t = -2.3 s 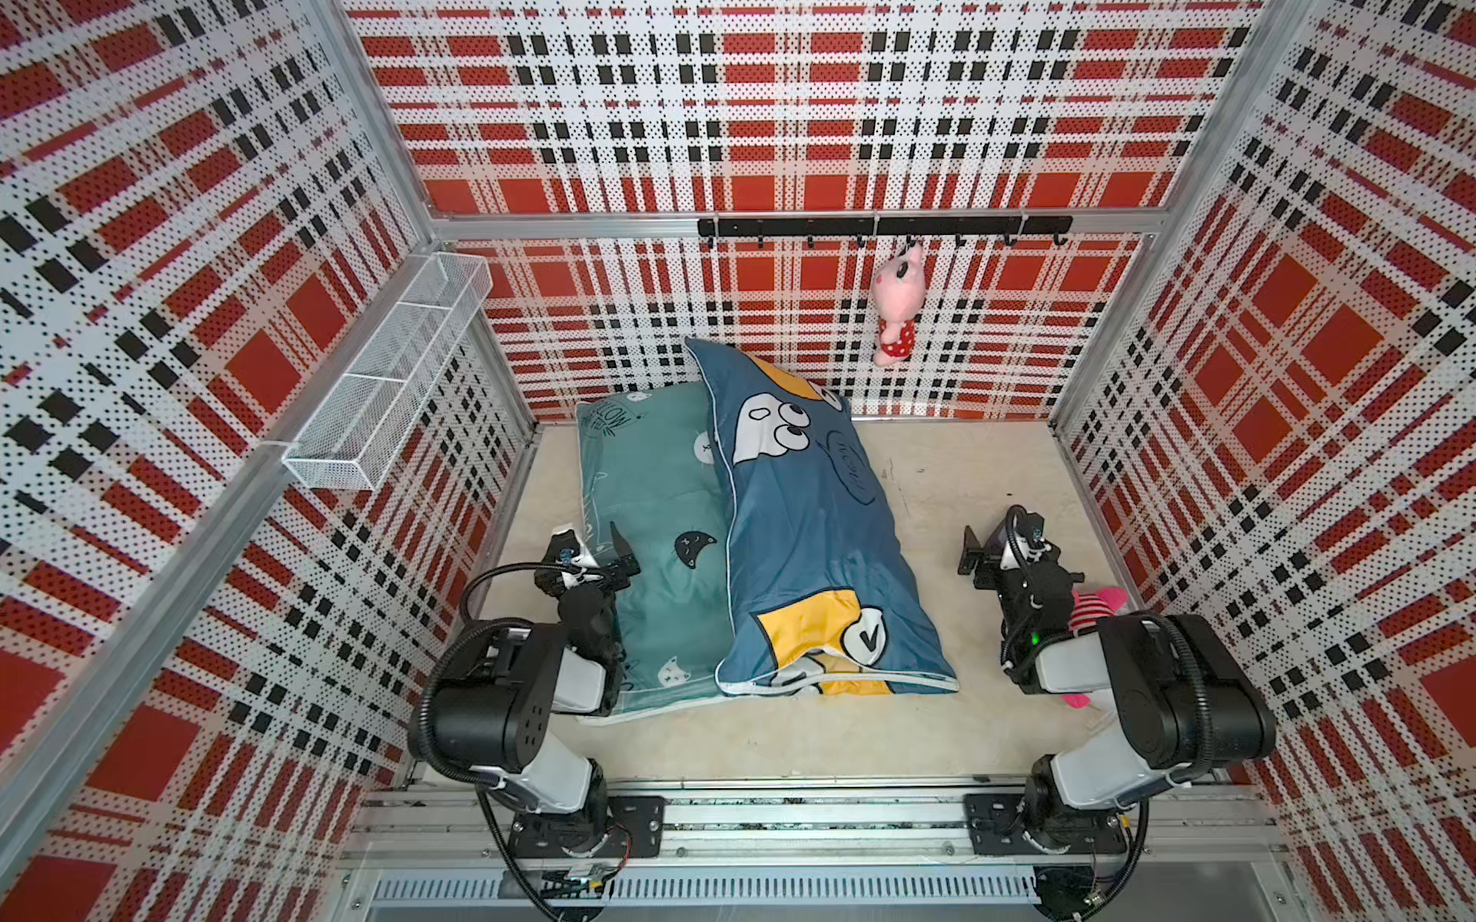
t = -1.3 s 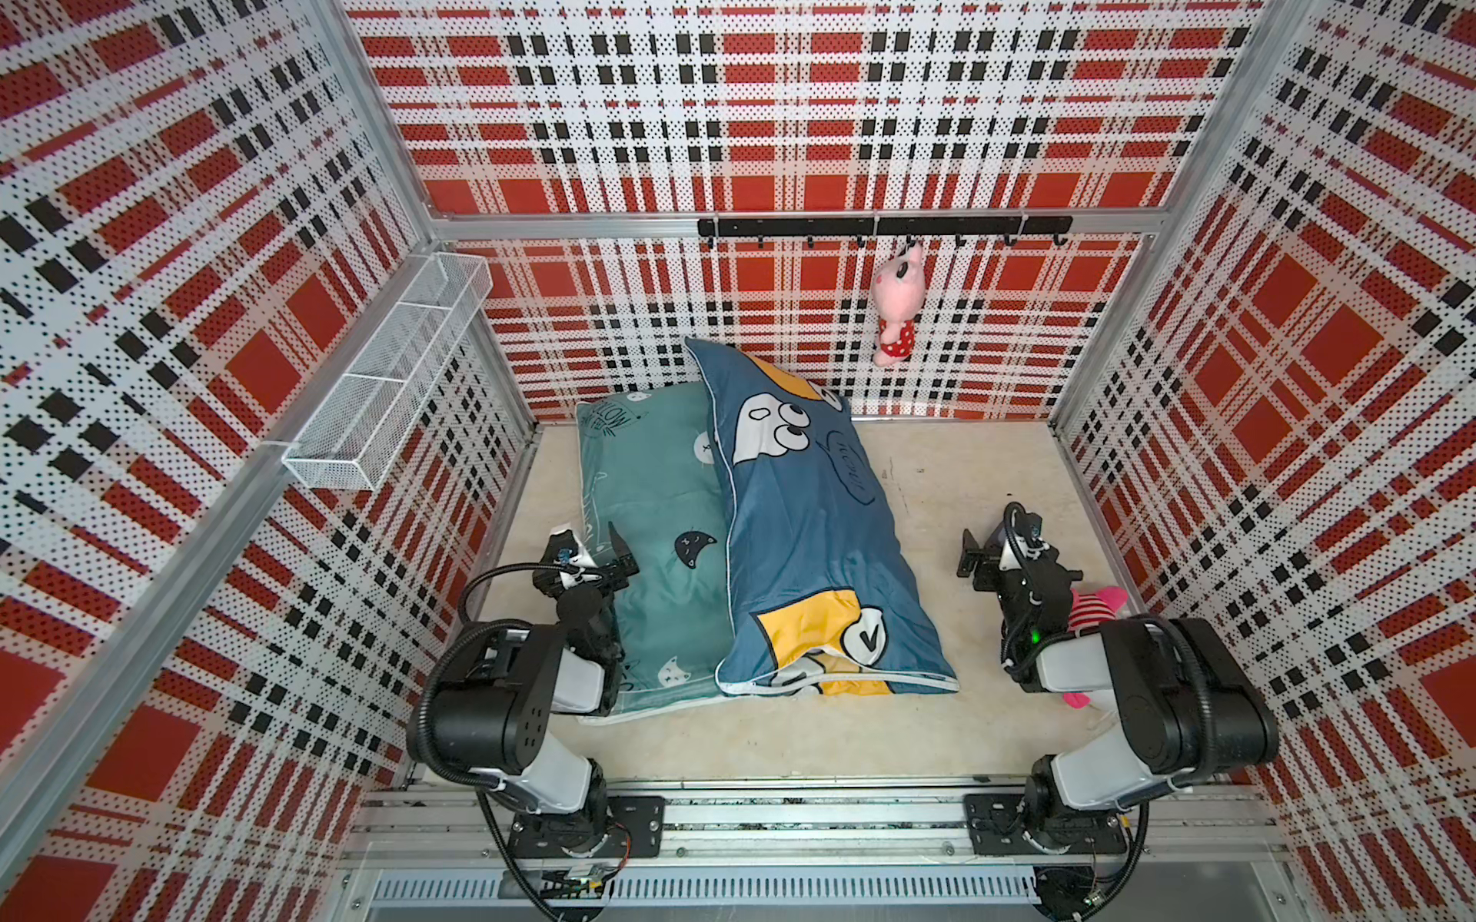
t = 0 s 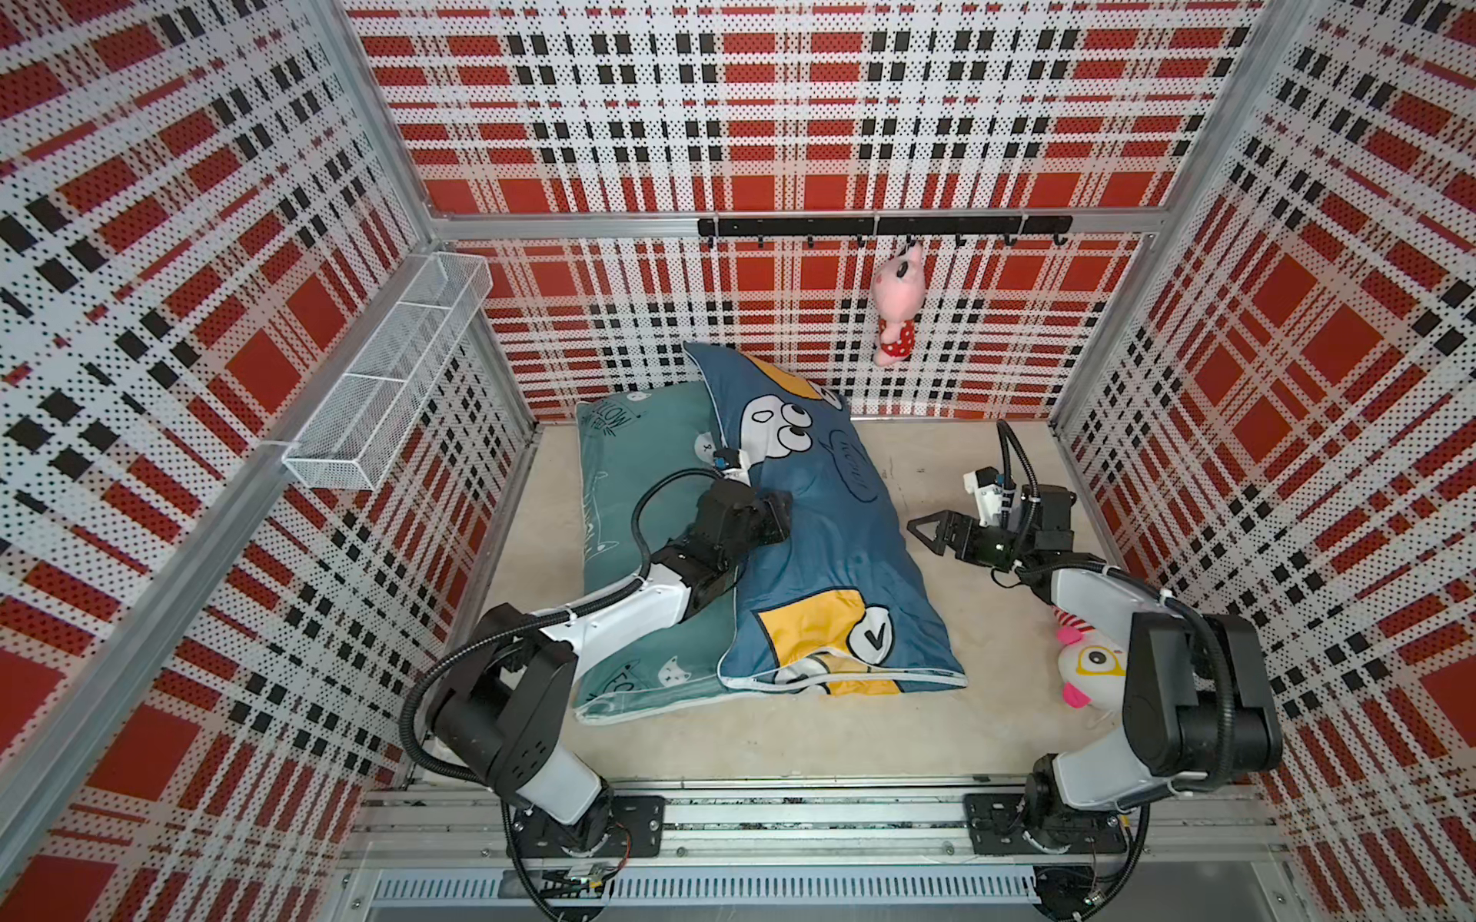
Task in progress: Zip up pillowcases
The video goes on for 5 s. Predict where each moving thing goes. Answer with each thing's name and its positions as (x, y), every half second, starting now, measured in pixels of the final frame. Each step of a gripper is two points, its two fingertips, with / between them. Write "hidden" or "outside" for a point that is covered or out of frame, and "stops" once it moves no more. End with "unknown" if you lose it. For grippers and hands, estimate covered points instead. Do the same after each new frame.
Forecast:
blue cartoon pillow: (819, 539) (808, 537) (805, 534) (885, 534) (891, 530) (884, 523) stops
robot's left gripper: (765, 503)/(790, 497) (743, 510)/(746, 508) (743, 508)/(746, 507) (821, 494)/(824, 494) (856, 509)/(859, 509) (809, 508)/(812, 507) (786, 503)/(788, 502) (777, 509)/(816, 498) (774, 536)/(818, 536) (755, 654)/(773, 647) (772, 661)/(786, 652)
robot's right gripper: (910, 525)/(939, 534) (870, 505)/(890, 513) (842, 509)/(848, 510) (926, 476)/(928, 476) (950, 483)/(953, 483) (907, 486)/(908, 486) (897, 489)/(931, 493) (932, 560)/(976, 572) (842, 619)/(875, 615) (831, 621)/(844, 621) (846, 619)/(855, 620)

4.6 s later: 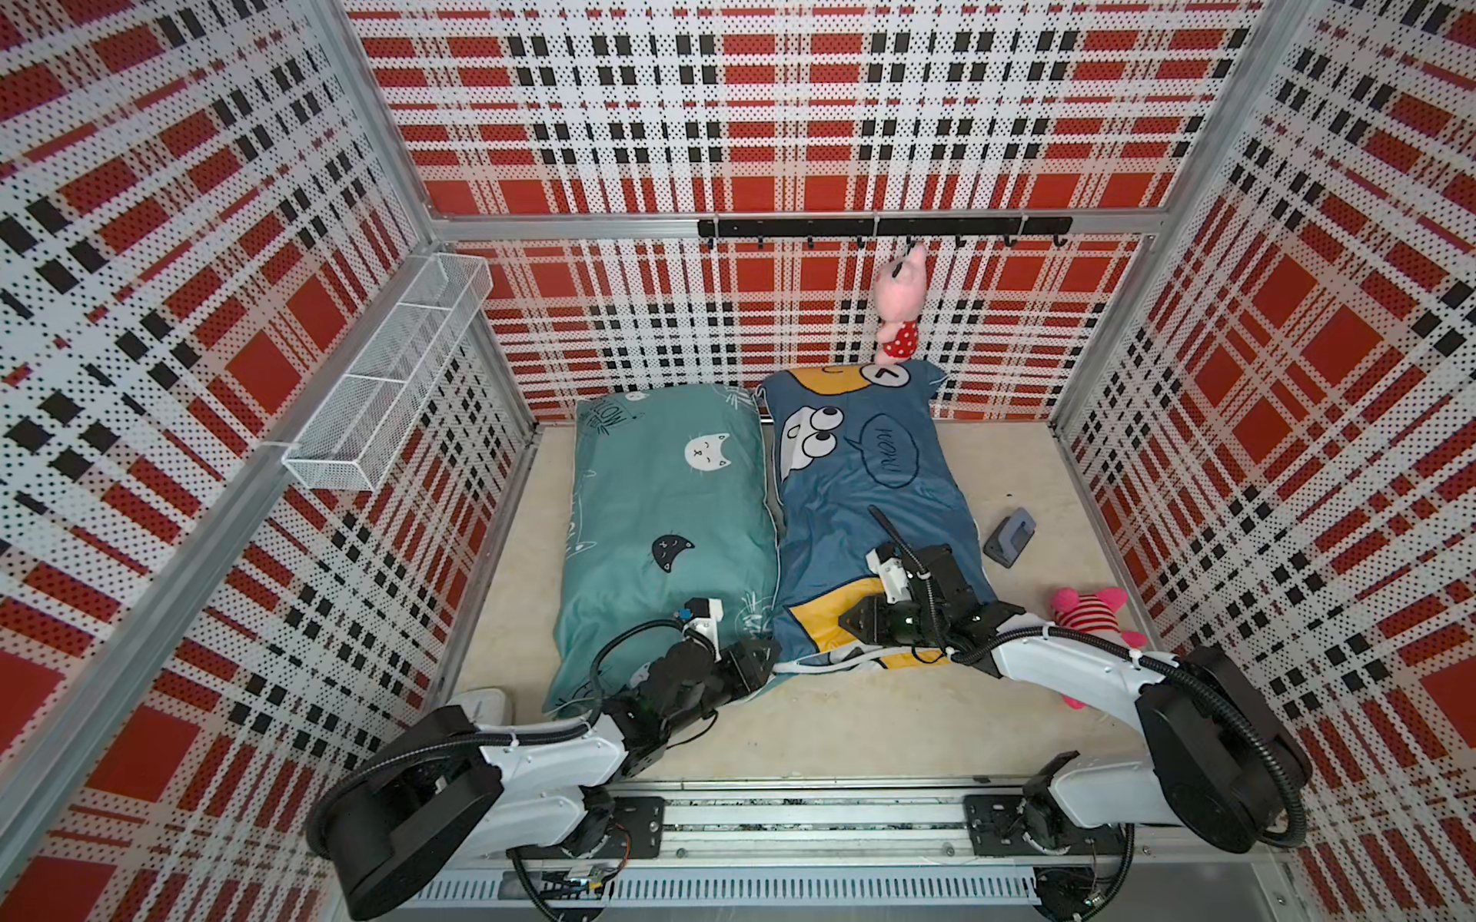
robot's left gripper: (764, 655)/(780, 647) (771, 665)/(786, 655) (777, 663)/(793, 652) (789, 654)/(794, 651) (802, 646)/(804, 645) stops
robot's right gripper: (842, 620)/(853, 621) (846, 618)/(855, 620) (846, 618)/(855, 619) (847, 618)/(859, 620) (846, 638)/(855, 638) (825, 652)/(830, 652) (819, 651)/(824, 652) (814, 656)/(819, 657) (812, 657)/(819, 658) (815, 656)/(817, 656) (829, 656)/(830, 656)

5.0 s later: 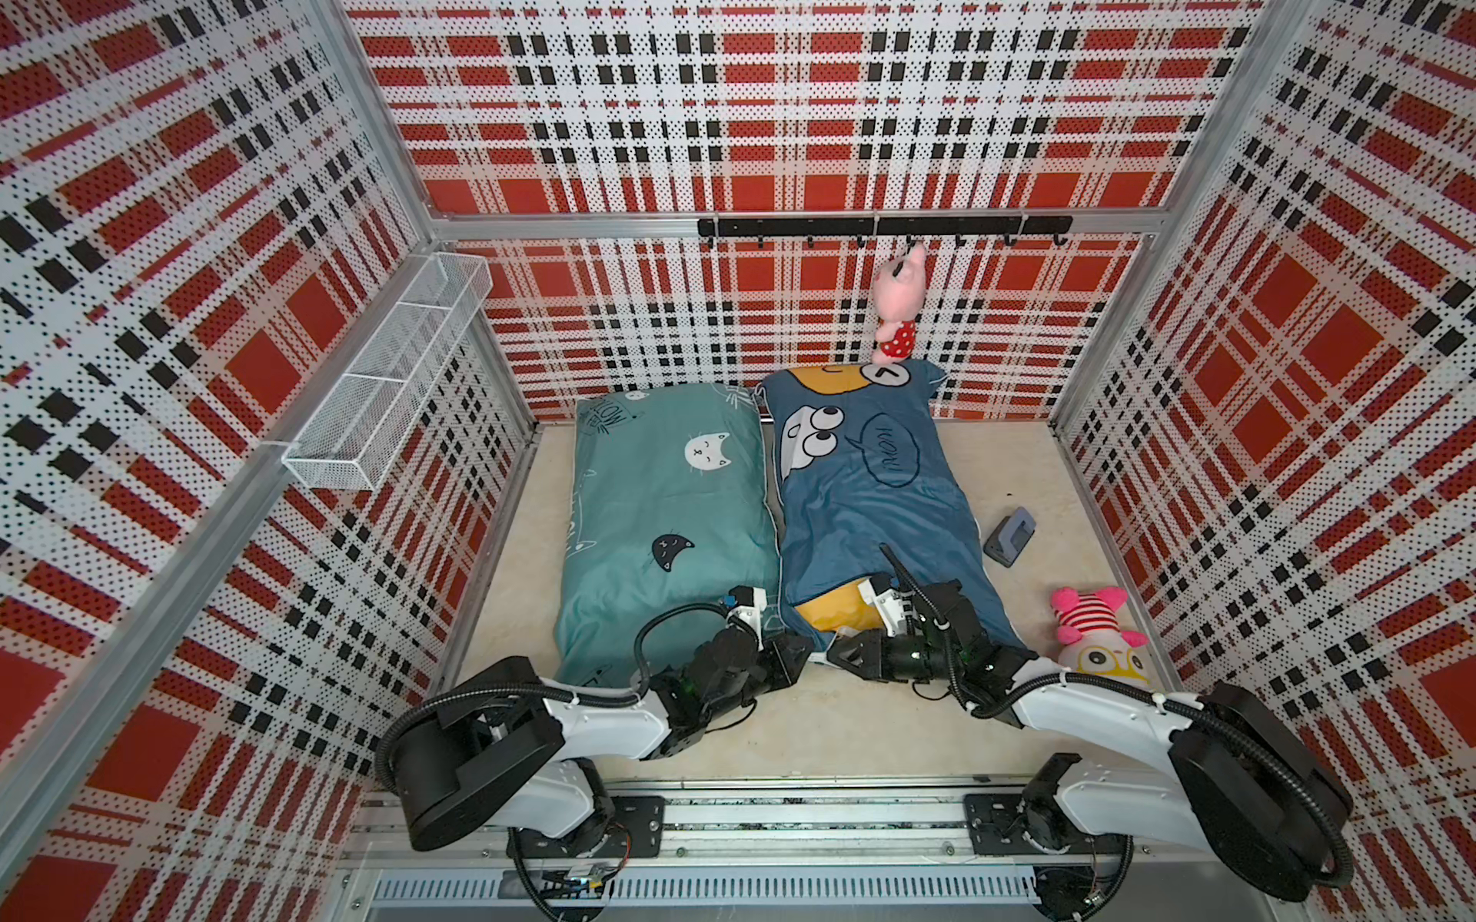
robot's left gripper: (809, 643)/(811, 643) (811, 633)/(813, 632) (794, 616)/(796, 616) (773, 606)/(774, 605) (762, 603)/(764, 602) (740, 596)/(742, 595) (759, 613)/(761, 613) (807, 637)/(821, 633) (754, 619)/(788, 607) (716, 613)/(748, 598) (714, 605)/(740, 592)
robot's right gripper: (829, 656)/(830, 656) (853, 651)/(854, 652) (882, 647)/(883, 647) (916, 648)/(917, 648) (969, 646)/(971, 647) (995, 652)/(997, 653) (981, 636)/(1021, 658) (874, 582)/(919, 590) (792, 562)/(820, 564) (815, 570)/(837, 573) (845, 591)/(878, 593)

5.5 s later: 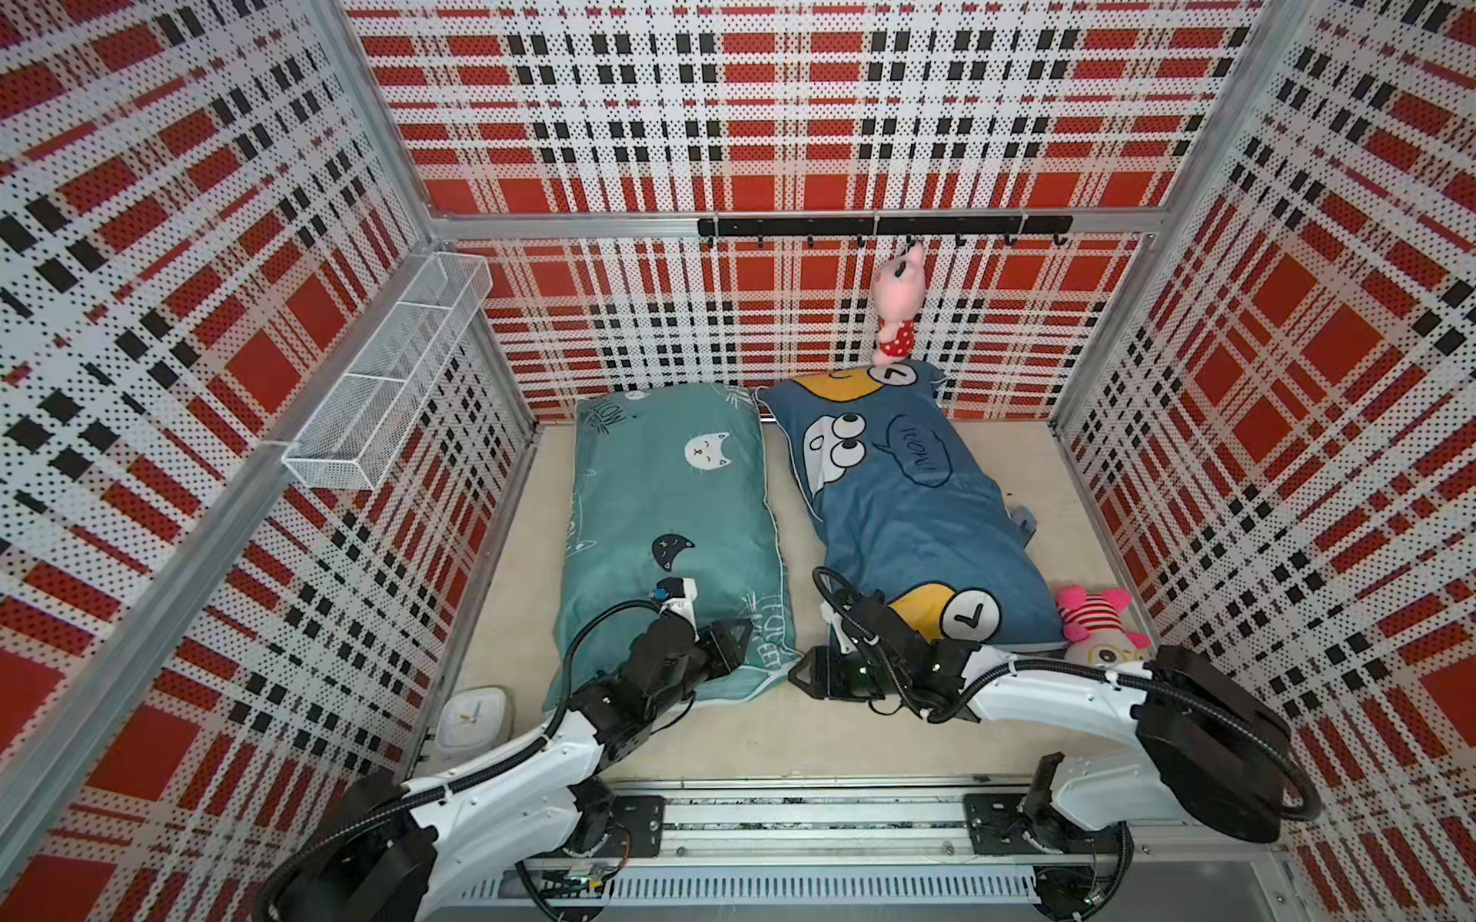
robot's left gripper: (731, 633)/(752, 626) (750, 667)/(766, 660) (757, 677)/(771, 670) (761, 681)/(777, 673) (772, 679)/(785, 671) (776, 677)/(783, 673) (777, 680)/(782, 677) (783, 675)/(786, 674) (783, 666)/(784, 665) (754, 650)/(755, 649) (718, 645)/(719, 644)
robot's right gripper: (790, 677)/(813, 679) (776, 665)/(799, 673) (786, 667)/(791, 669) (791, 670)/(793, 671) (790, 667)/(792, 668) (792, 665)/(794, 666) (792, 663)/(794, 664) (795, 664)/(797, 665) (800, 657)/(803, 658) (806, 618)/(808, 619) (818, 581)/(821, 582)

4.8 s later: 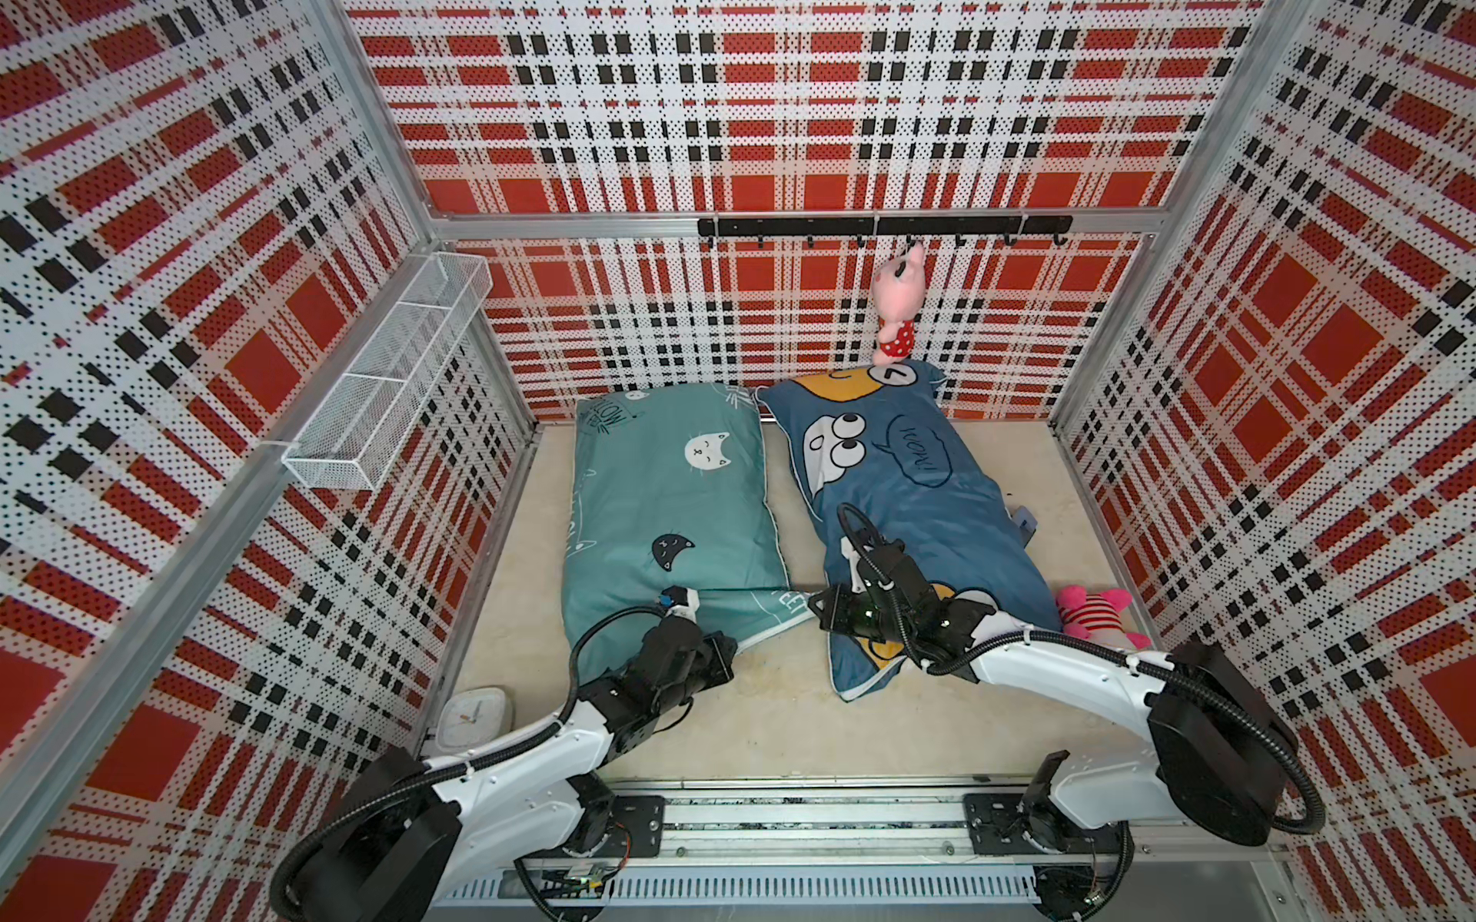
blue cartoon pillow: (911, 523) (911, 523) (911, 523) (911, 523) (911, 523) (911, 523) (905, 523) (876, 532) (844, 546) stops
robot's left gripper: (733, 645)/(734, 645) (701, 649)/(703, 648) (689, 652)/(690, 651) (689, 659)/(691, 658) (685, 658)/(686, 657) (578, 572)/(631, 539) (532, 580)/(584, 544) (549, 556)/(604, 530) (563, 537)/(620, 520) stops
robot's right gripper: (812, 601)/(815, 602) (826, 542)/(829, 543) (838, 500)/(841, 500) (841, 467)/(844, 467) (842, 469)/(845, 469) (891, 490)/(944, 495) (980, 499)/(1030, 520) (899, 517)/(943, 522) (961, 528)/(1018, 531) (976, 544)/(1035, 552) (981, 533)/(1042, 543)

